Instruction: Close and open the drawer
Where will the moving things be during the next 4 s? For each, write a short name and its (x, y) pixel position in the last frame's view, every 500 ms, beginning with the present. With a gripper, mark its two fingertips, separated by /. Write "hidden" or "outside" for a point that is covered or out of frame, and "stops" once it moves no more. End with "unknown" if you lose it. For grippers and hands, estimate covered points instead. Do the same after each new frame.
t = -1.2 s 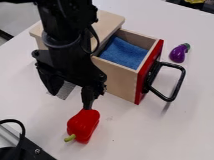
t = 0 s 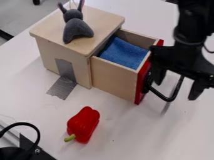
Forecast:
wooden drawer with red front and black handle: (127, 64) (127, 64) (127, 64) (118, 63) (111, 62) (107, 61) (86, 50) stops
black robot gripper: (158, 85)/(192, 100) (170, 80)/(199, 94) (165, 93)/(185, 105) (157, 96)/(169, 103) (151, 98)/(158, 101) (147, 97)/(154, 100) (124, 82)/(131, 85) (125, 81)/(132, 84) (125, 82)/(145, 91)

